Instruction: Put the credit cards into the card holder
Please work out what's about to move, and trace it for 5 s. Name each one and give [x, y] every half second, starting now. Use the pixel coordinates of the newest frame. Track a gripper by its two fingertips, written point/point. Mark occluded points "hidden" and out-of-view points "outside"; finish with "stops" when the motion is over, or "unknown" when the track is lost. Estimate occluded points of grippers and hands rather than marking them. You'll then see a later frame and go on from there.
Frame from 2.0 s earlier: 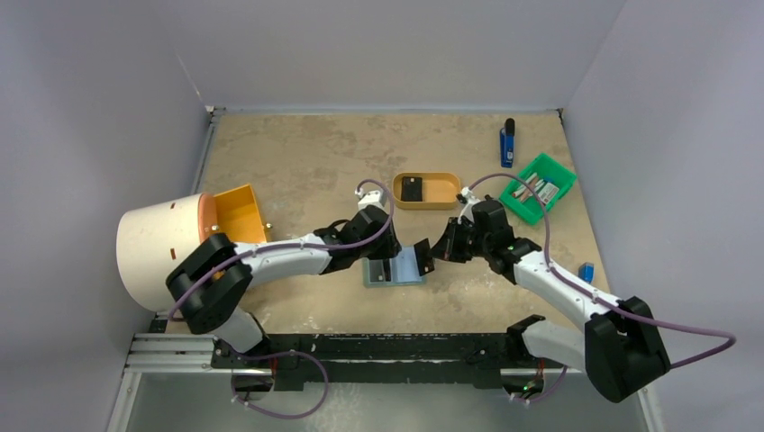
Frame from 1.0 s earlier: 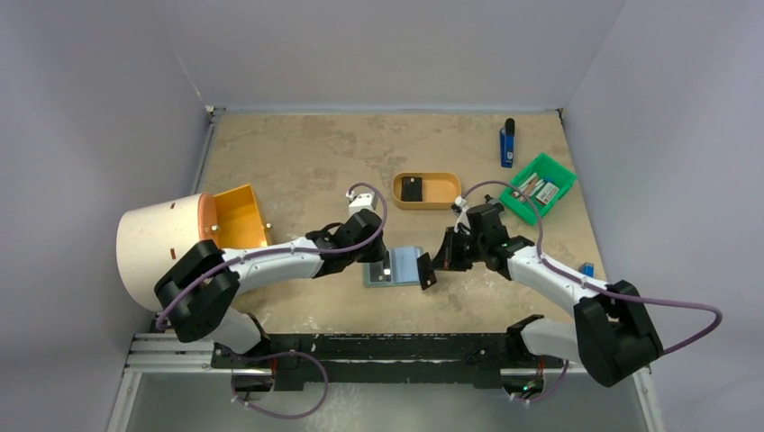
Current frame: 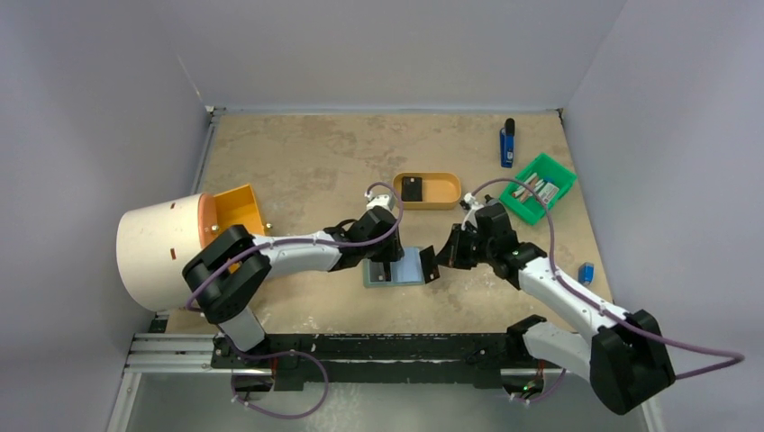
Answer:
black credit card: [430, 264] [426, 273] [438, 259] [446, 260] [449, 261] [442, 262] [429, 265] stops
robot's right gripper: [434, 260]/[434, 260] [430, 268]/[430, 268] [445, 256]/[445, 256] [454, 256]/[454, 256] [454, 258]/[454, 258] [449, 258]/[449, 258] [432, 260]/[432, 260] stops

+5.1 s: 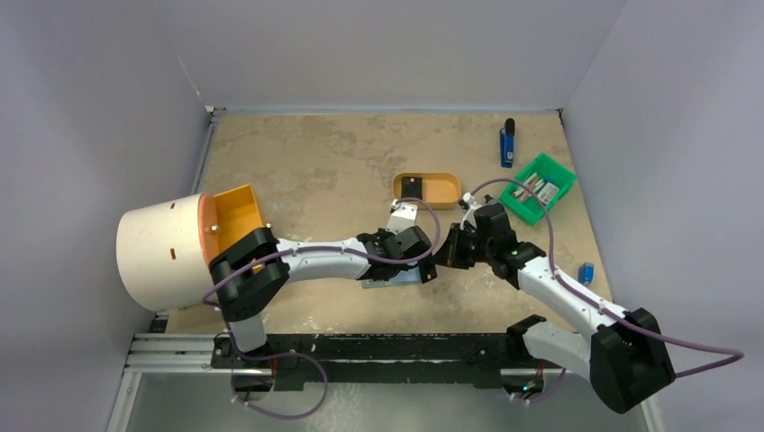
black credit card: [426, 266] [419, 268] [408, 270] [396, 270] [393, 268] [397, 268] [396, 269] [393, 269] [390, 266] stops
robot's left gripper: [394, 255]/[395, 255] [391, 255]/[392, 256] [387, 253]/[388, 253] [366, 248]/[368, 249] [376, 249]/[377, 249] [369, 257]/[370, 257] [369, 257]/[370, 257] [365, 259]/[366, 259] [358, 262]/[359, 262] stops
robot's right gripper: [431, 259]/[431, 259] [424, 261]/[424, 261] [410, 261]/[410, 261] [396, 262]/[396, 262] [400, 252]/[400, 252] [403, 261]/[403, 261] [400, 263]/[400, 263] [397, 259]/[397, 259] stops

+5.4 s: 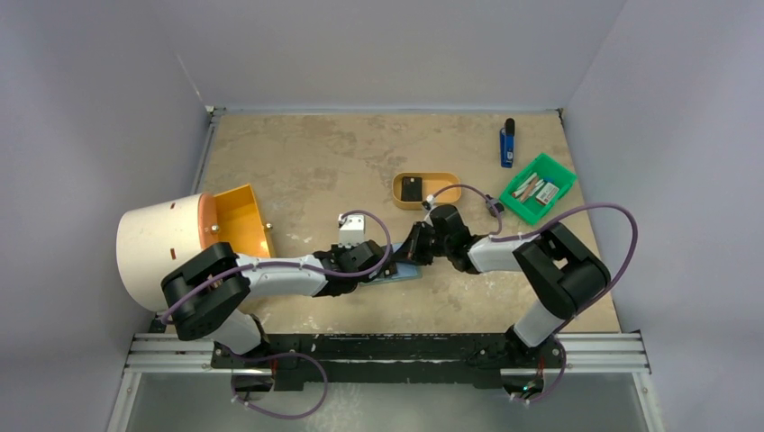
robot's left gripper: [355, 264]/[356, 264] [355, 264]/[356, 264] [357, 264]/[358, 264] [359, 264]/[360, 264] [355, 257]/[356, 257] [343, 239]/[354, 238] [349, 239]/[369, 238] [351, 243]/[370, 243] stops
robot's right gripper: [392, 258]/[392, 258] [386, 259]/[386, 260] [381, 259]/[389, 262] [376, 260]/[384, 263] [381, 253]/[399, 257] [426, 165]/[443, 172] [416, 178]/[432, 185] [413, 186]/[427, 192] [417, 187]/[422, 190] [422, 186]/[424, 187] [425, 184]/[425, 184]

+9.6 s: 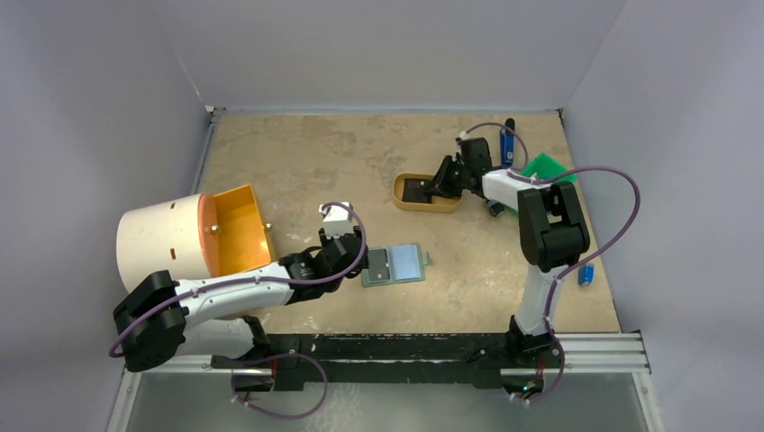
black credit card: [420, 191] [425, 191] [429, 188] [427, 180] [421, 221] [428, 257] [439, 257] [438, 258] [430, 266] [422, 271] [415, 273]
robot's left gripper: [349, 248]/[366, 247] [349, 248]/[366, 247] [350, 248]/[367, 247] [347, 246]/[364, 245] [366, 243]/[385, 243] [373, 246]/[390, 247] [395, 253]/[410, 256] [394, 258]/[404, 261] [397, 258]/[397, 259] [396, 258]/[397, 259] [386, 251]/[395, 253]
robot's right gripper: [427, 190]/[431, 192] [433, 190]/[435, 191] [437, 185]/[437, 185] [436, 169]/[436, 169] [434, 240]/[434, 240] [428, 254]/[428, 254] [444, 251]/[444, 251] [443, 252]/[443, 252] [432, 257]/[432, 257] [425, 263]/[425, 263] [416, 261]/[416, 261]

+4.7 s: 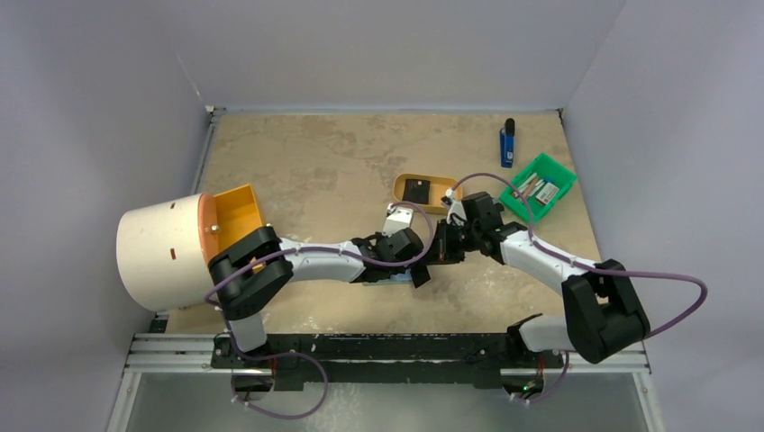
black credit card: [419, 272] [412, 273] [400, 274] [393, 273] [396, 262] [395, 265] [392, 264] [395, 267] [394, 270] [391, 265] [388, 263]
robot's left gripper: [393, 258]/[395, 259] [385, 246]/[395, 248] [372, 242]/[383, 242] [372, 248]/[380, 249] [365, 260]/[368, 261] [365, 259]/[367, 259] [365, 259]/[367, 259] [364, 260]/[366, 260] [364, 260]/[366, 260] [363, 260]/[365, 260] [358, 261]/[360, 261]
robot's right gripper: [421, 262]/[421, 262] [413, 265]/[413, 265] [400, 265]/[400, 265] [394, 263]/[394, 263] [400, 252]/[400, 252] [399, 255]/[399, 255] [395, 254]/[395, 254] [399, 258]/[399, 258] [398, 262]/[398, 262] [394, 258]/[394, 258] [391, 256]/[391, 256]

